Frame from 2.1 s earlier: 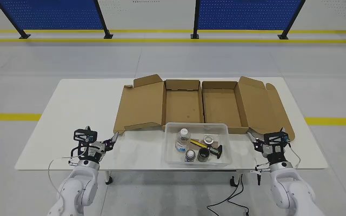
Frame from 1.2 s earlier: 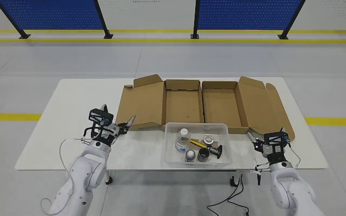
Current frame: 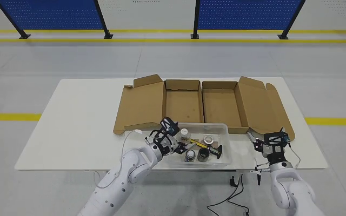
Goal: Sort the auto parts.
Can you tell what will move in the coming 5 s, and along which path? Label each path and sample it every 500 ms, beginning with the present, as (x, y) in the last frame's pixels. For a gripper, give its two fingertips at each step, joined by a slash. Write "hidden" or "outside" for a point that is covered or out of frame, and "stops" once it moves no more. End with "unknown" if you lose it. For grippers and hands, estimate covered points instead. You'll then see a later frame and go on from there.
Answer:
clear plastic bottle with white cap: (183, 140) (183, 141) (183, 138) (182, 130) (176, 142) (184, 133) (184, 123) (184, 112) (183, 106) (179, 108) (175, 110)
robot's left gripper: (175, 121)/(196, 144) (184, 126)/(192, 134) (184, 119)/(189, 124) (184, 111)/(189, 117) (181, 121)/(186, 127) (190, 113)/(195, 119) (202, 91)/(207, 97) (201, 82)/(206, 87) (186, 89)/(191, 92) (177, 89)/(189, 97) (173, 81)/(196, 100)

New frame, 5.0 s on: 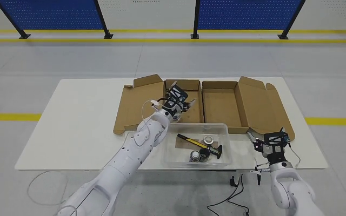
robot's left gripper: (173, 81)/(196, 100) (169, 91)/(195, 110) (173, 118)/(196, 140) (173, 119)/(196, 141) (182, 137)/(206, 156) (185, 144)/(204, 159) (187, 147)/(199, 156) (189, 146)/(199, 153) stops

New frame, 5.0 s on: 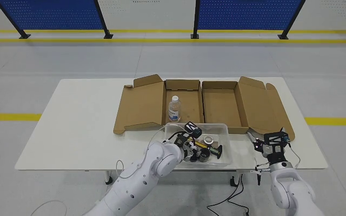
small dark can with white cap: (194, 154) (192, 148) (191, 143) (195, 136) (201, 116) (201, 110) (196, 114) (195, 115) stops
robot's left gripper: (191, 144)/(201, 152) (189, 138)/(200, 146) (188, 134)/(199, 143) (193, 125)/(203, 135) (200, 104)/(210, 113) (199, 101)/(209, 109) (194, 104)/(204, 110) (192, 108)/(202, 114) (190, 108)/(202, 116) (189, 101)/(212, 116) (198, 102)/(222, 118)

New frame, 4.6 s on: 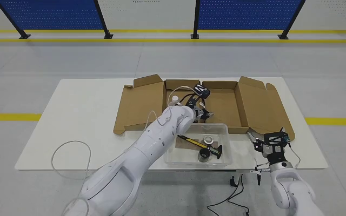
black cylindrical jar: (204, 155) (204, 155) (204, 155) (204, 155) (204, 155) (202, 156) (201, 152) (195, 144) (192, 139) (190, 133) (190, 119)
robot's left gripper: (191, 100)/(214, 115) (198, 106)/(222, 122) (197, 135)/(218, 152) (194, 142)/(207, 153) (197, 145)/(205, 152) (198, 149)/(203, 154) (199, 148)/(201, 149) (194, 140)/(195, 141) (186, 134)/(187, 134) (185, 129)/(187, 130) (186, 114)/(188, 115)

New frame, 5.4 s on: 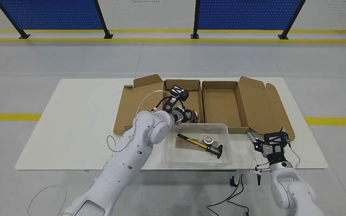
robot's left gripper: (185, 111)/(186, 111) (182, 110)/(183, 111) (180, 112)/(181, 113) (180, 114)/(181, 115) (181, 115)/(183, 116) (179, 114)/(185, 117) (180, 112)/(192, 118) (168, 105)/(196, 119) (127, 117)/(160, 123) (113, 123)/(147, 127) (113, 123)/(147, 127)
robot's right gripper: (244, 124)/(278, 119) (244, 124)/(278, 119) (244, 124)/(278, 119) (244, 124)/(278, 119) (244, 124)/(278, 119) (244, 124)/(278, 119) (244, 124)/(278, 119) (244, 124)/(278, 119) (244, 124)/(278, 119) (245, 122)/(280, 118) (237, 105)/(273, 93)

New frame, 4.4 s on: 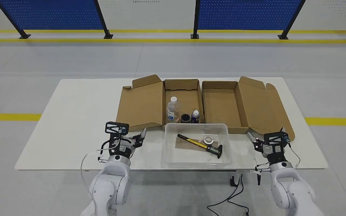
yellow and black caliper: (201, 145) (201, 145) (201, 145) (201, 145) (201, 145) (201, 145) (201, 145) (201, 145) (201, 146) (200, 150) (198, 156)
robot's right gripper: (244, 124)/(278, 119) (240, 109)/(276, 99) (214, 113)/(244, 95) (199, 128)/(223, 111) (199, 135)/(218, 117) (202, 136)/(219, 116) (198, 138)/(216, 117) (193, 146)/(209, 126) (188, 149)/(203, 129) (183, 156)/(196, 136) (183, 149)/(198, 128)

